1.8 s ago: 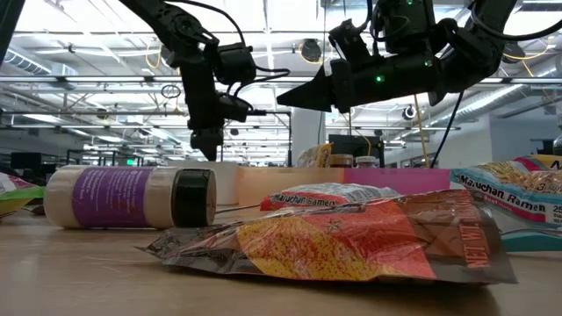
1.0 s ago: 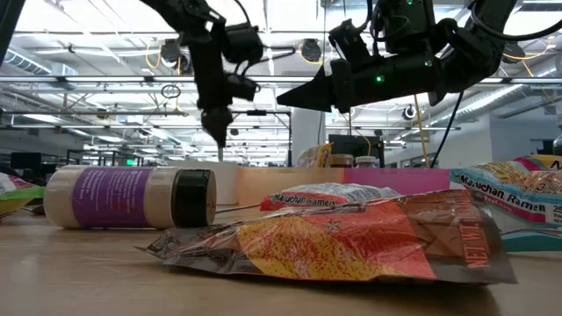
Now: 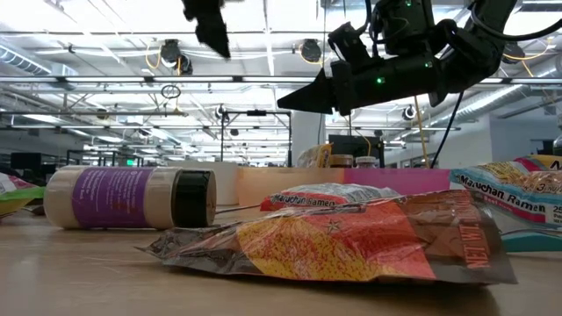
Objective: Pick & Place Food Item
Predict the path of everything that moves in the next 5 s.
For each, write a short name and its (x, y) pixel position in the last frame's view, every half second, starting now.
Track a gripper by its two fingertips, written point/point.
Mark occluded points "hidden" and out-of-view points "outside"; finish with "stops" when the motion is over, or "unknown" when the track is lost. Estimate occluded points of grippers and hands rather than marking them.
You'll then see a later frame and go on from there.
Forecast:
metal spoon: (37, 210) (37, 210) (37, 210) (37, 210) (37, 210) (37, 210) (37, 210) (37, 210) (39, 208) (93, 173) (146, 138)
robot's left gripper: (228, 61)/(226, 48) (234, 50)/(227, 25) (223, 79)/(211, 57) (226, 128)/(215, 116) (156, 174)/(133, 164) (84, 158)/(60, 152) (76, 192)/(50, 195) (69, 214)/(46, 220) (71, 215)/(63, 217) (120, 187)/(114, 189) (182, 124)/(179, 127)
robot's right gripper: (278, 104)/(284, 106) (278, 101)/(283, 103) (276, 90)/(283, 99) (274, 75)/(281, 97) (275, 66)/(279, 89) (262, 119)/(269, 136) (246, 93)/(250, 110) (250, 96)/(250, 112) (251, 95)/(249, 112) (251, 94)/(249, 112) (241, 84)/(242, 114)

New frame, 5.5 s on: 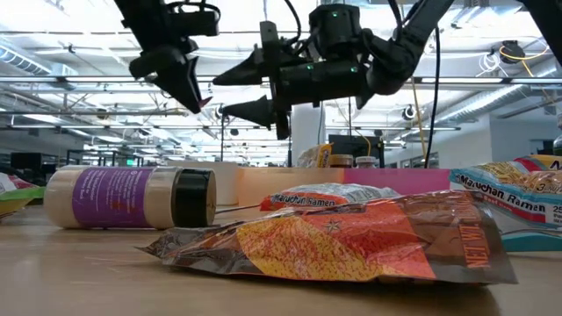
metal spoon: (200, 104) (210, 104) (216, 104) (219, 104) (221, 106) (222, 107) (222, 107) (221, 107) (221, 62) (230, 33) (224, 39)
robot's left gripper: (202, 106)/(199, 111) (214, 108)/(212, 114) (220, 106)/(217, 112) (220, 105)/(218, 111) (222, 104)/(219, 111) (232, 96)/(229, 105) (217, 74)/(214, 80) (166, 59)/(157, 57) (198, 70)/(185, 75) (224, 57)/(209, 67) (221, 41)/(206, 51)
robot's right gripper: (216, 83)/(225, 110) (217, 85)/(226, 112) (219, 93)/(226, 112) (222, 102)/(224, 106) (225, 107)/(225, 107) (224, 107)/(224, 107) (229, 120)/(229, 120) (239, 116)/(239, 116) (250, 88)/(250, 88) (256, 59)/(256, 59) (252, 72)/(252, 72)

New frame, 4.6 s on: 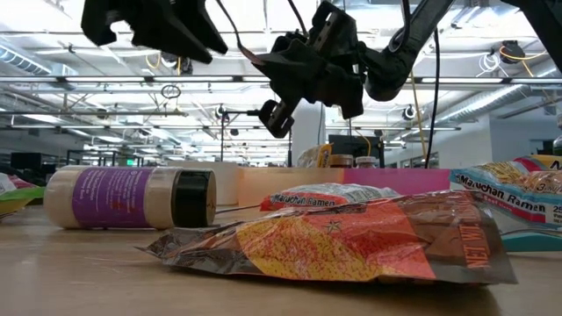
metal spoon: (233, 29) (221, 42) (217, 45) (219, 42) (219, 42) (219, 42) (219, 42) (217, 41) (217, 88) (216, 134) (213, 167)
robot's left gripper: (229, 51)/(214, 60) (219, 33)/(205, 45) (220, 25)/(206, 42) (220, 23)/(208, 42) (217, 28)/(212, 36) (215, 31)/(214, 33) (215, 32)/(214, 32) (213, 32)/(213, 32) (216, 79)/(216, 79) (220, 123)/(220, 123) (218, 156)/(218, 156)
robot's right gripper: (256, 59)/(256, 59) (252, 75)/(252, 75) (251, 77)/(251, 77) (252, 75)/(252, 75) (252, 75)/(252, 75) (252, 76)/(252, 76) (251, 73)/(250, 76) (256, 46)/(248, 68) (261, 11)/(249, 31) (241, 42)/(231, 56) (252, 105)/(245, 115)

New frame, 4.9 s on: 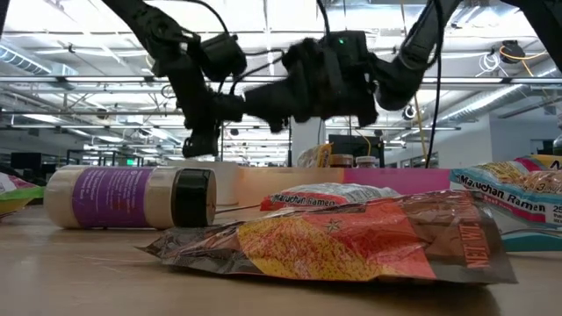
robot's left gripper: (218, 152)/(218, 152) (222, 158)/(222, 158) (221, 172)/(221, 172) (220, 173)/(220, 175) (225, 139)/(226, 150) (213, 35)/(221, 38) outside (153, 2)/outside outside (167, 6)/outside outside
robot's right gripper: (246, 94)/(239, 105) (274, 100)/(271, 106) (293, 96)/(290, 102) (293, 96)/(290, 102) (294, 98)/(291, 104) (294, 106)/(292, 109) (291, 85)/(291, 92) (290, 60)/(288, 76) outside/(293, 12) (296, 16)/(292, 35) (296, 26)/(292, 43)

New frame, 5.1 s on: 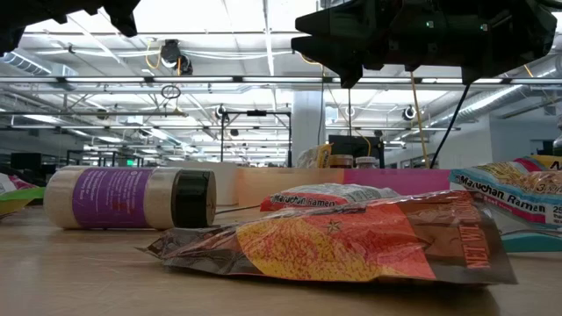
robot's right gripper: (296, 25)/(292, 43) (296, 25)/(292, 43) (296, 25)/(292, 43) (296, 25)/(292, 43) (296, 24)/(292, 42) (296, 12)/(292, 32) outside/(295, 15) outside/(326, 7) outside/(354, 24) outside/(387, 4) (491, 87)/(462, 102)

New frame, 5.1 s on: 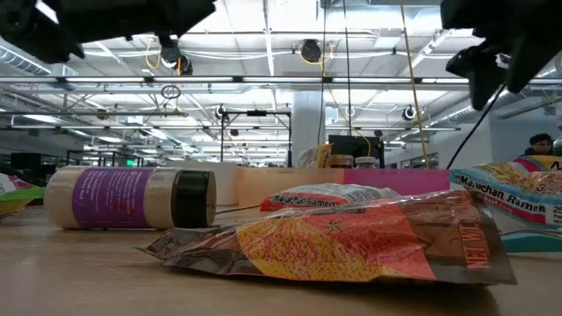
bottle with white cap: (560, 158) (560, 158) (560, 158) (560, 158) (560, 158) (560, 158) (559, 158) (557, 158) (555, 158) (556, 155) (554, 147)
robot's left gripper: (215, 4)/outside (247, 14)/(251, 4) (251, 16)/(254, 6) (252, 18)/(255, 8) stops
robot's right gripper: (511, 90)/(479, 107) outside/(543, 101) outside/(545, 105) outside/(553, 112) outside/(557, 120) outside outside/(560, 143) outside outside outside outside/(556, 138)

